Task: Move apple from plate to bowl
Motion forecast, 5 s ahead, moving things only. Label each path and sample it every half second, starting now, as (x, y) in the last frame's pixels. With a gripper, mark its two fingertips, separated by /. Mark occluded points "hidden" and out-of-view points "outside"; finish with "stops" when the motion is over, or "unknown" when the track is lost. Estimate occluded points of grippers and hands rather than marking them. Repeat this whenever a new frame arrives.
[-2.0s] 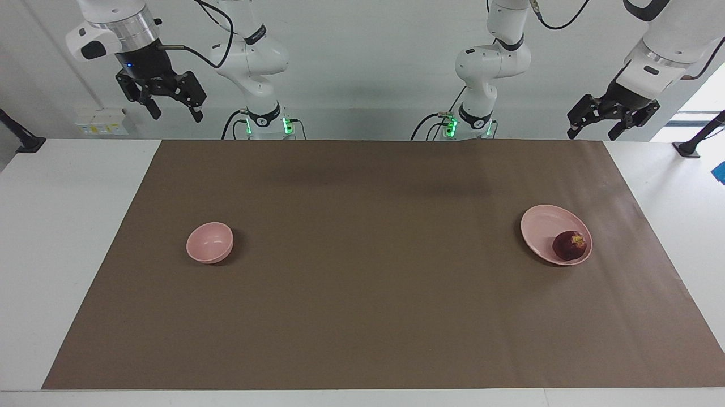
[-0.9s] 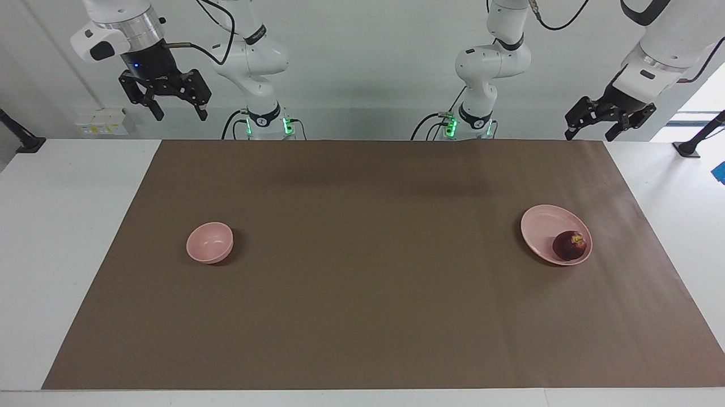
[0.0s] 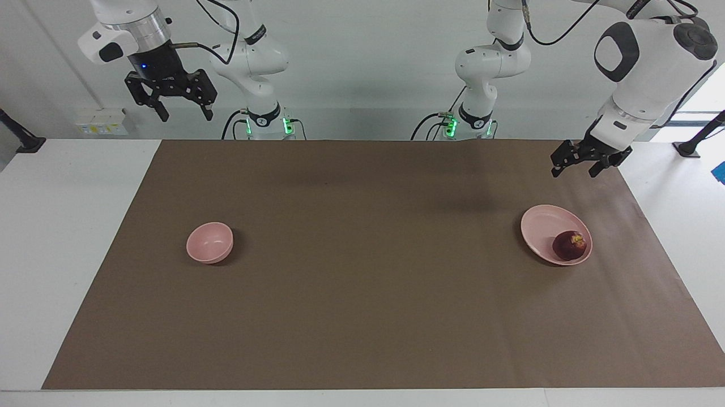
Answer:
dark red apple: (570, 245) (570, 245) (570, 245) (570, 245) (570, 245) (570, 245) (569, 244) (568, 237) (569, 235) (566, 233) (556, 233)
robot's left gripper: (557, 174)/(592, 174) (567, 190)/(600, 189) (571, 210)/(604, 209) (560, 238)/(590, 238) (552, 243)/(582, 243) (550, 244)/(580, 244) (553, 245)/(576, 245) (552, 236)/(573, 235) (551, 235)/(570, 230) (552, 234)/(567, 228) (540, 235)/(556, 229)
robot's right gripper: (167, 118)/(209, 117) (167, 118)/(209, 118) (167, 118)/(209, 118) (168, 118)/(209, 118) (168, 119)/(209, 118) (168, 119)/(209, 118) (168, 119)/(209, 118) (168, 118)/(209, 117) (174, 122)/(215, 115) (192, 137)/(230, 128) (196, 155)/(228, 137)

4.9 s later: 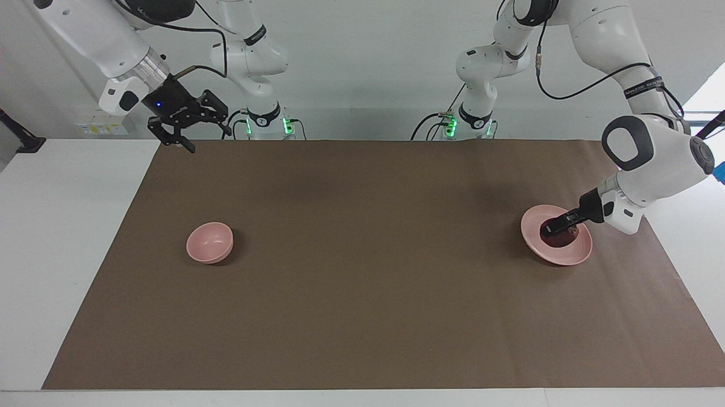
dark red apple: (560, 233) (542, 232) (491, 222) (439, 212) (386, 187) (331, 164) (289, 139) (271, 125) (266, 121) stops
robot's left gripper: (544, 233)/(560, 228) (526, 232)/(543, 227) (477, 229)/(491, 218) (429, 217)/(438, 203) (376, 188)/(386, 174) (317, 163)/(328, 149) (274, 141)/(286, 128) (260, 128)/(271, 115) (254, 122)/(265, 110) stops
robot's right gripper: (196, 150)/(229, 134) (198, 160)/(229, 142) (198, 160)/(229, 142) (205, 162)/(231, 141) (231, 173)/(247, 147) (251, 163)/(260, 134) (256, 146)/(262, 116) (258, 139)/(261, 111) stops

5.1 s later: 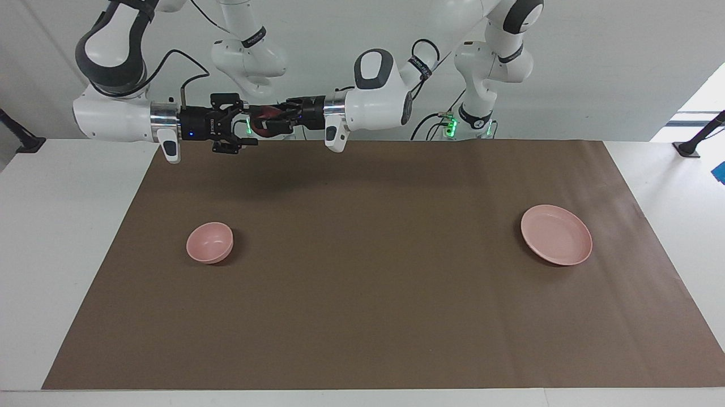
dark red apple: (266, 121) (266, 121) (266, 121) (265, 122) (265, 122) (262, 129) (249, 150) (229, 188) (213, 218) (206, 238) (206, 244)
robot's left gripper: (254, 122)/(265, 110) (254, 122)/(265, 110) (253, 122)/(265, 110) (254, 123)/(265, 110) (253, 122)/(266, 109) (265, 133)/(279, 116) (317, 163)/(335, 147) (367, 194)/(387, 177) (420, 221)/(439, 203) (466, 222)/(486, 204) (491, 206)/(519, 197)
robot's right gripper: (259, 140)/(261, 111) (264, 142)/(268, 112) (266, 140)/(269, 110) (267, 136)/(270, 112) (268, 136)/(271, 112) (266, 140)/(270, 117) (240, 163)/(252, 143) (220, 196)/(240, 179) (198, 226)/(224, 210) (194, 251)/(216, 233) (193, 254)/(213, 236)

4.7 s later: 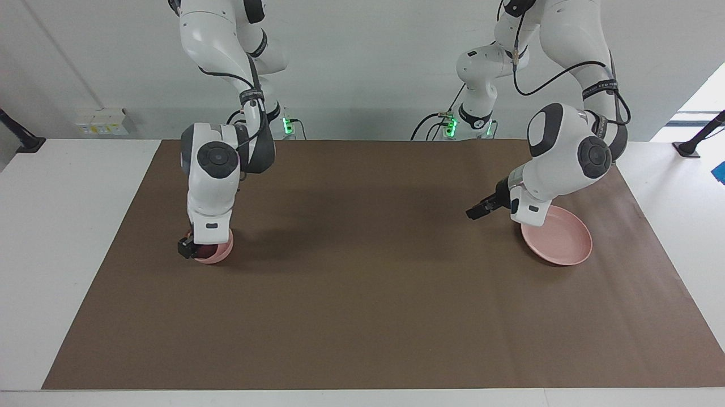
robot's left gripper: (470, 215)/(493, 200) (503, 198)/(535, 195) (532, 180)/(569, 181) (534, 154)/(573, 152) (548, 152)/(586, 150) (556, 155)/(593, 155) (567, 151)/(605, 150) stops
robot's right gripper: (192, 254)/(213, 236) (196, 255)/(216, 236) (198, 255)/(217, 237) (198, 254)/(217, 236) (197, 255)/(219, 234) (194, 255)/(221, 234) (199, 240)/(235, 228) (190, 209)/(230, 204) (164, 142)/(205, 141) (153, 129)/(191, 129) (150, 128)/(190, 128)

